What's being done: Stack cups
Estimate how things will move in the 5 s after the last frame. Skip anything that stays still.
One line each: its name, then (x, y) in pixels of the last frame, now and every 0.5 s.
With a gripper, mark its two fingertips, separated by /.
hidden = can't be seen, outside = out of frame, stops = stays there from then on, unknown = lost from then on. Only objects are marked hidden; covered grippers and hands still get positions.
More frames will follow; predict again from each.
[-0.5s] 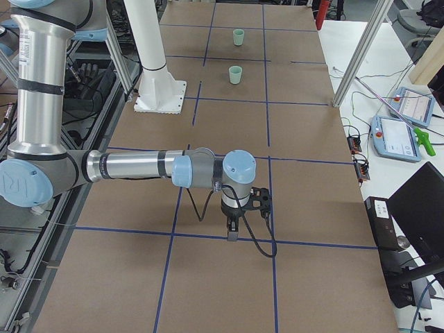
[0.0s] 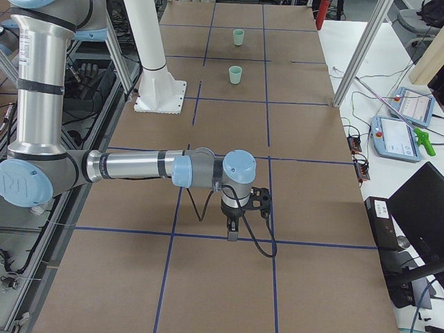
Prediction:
light green cup: (239, 37) (239, 37) (239, 37) (239, 37) (239, 37) (239, 37) (241, 35) (243, 36) (241, 46) (240, 57) (239, 62)
right gripper: outside outside (246, 8)/(246, 6) (244, 19)/(244, 16) (242, 30)/(242, 27) (240, 34)/(240, 32) (241, 32)/(241, 30) (242, 32)/(242, 31) (240, 43)/(240, 41) (238, 53)/(238, 51) (237, 57)/(237, 55)

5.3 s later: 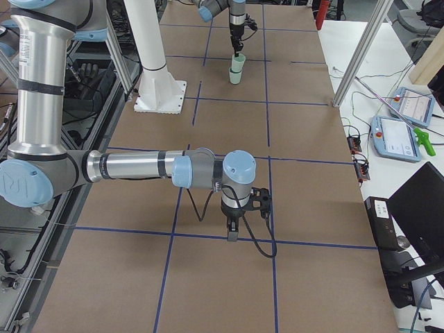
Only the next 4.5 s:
right gripper: (237, 58)/(237, 56) (240, 51)/(240, 49) (243, 45)/(244, 42) outside outside outside outside outside outside outside

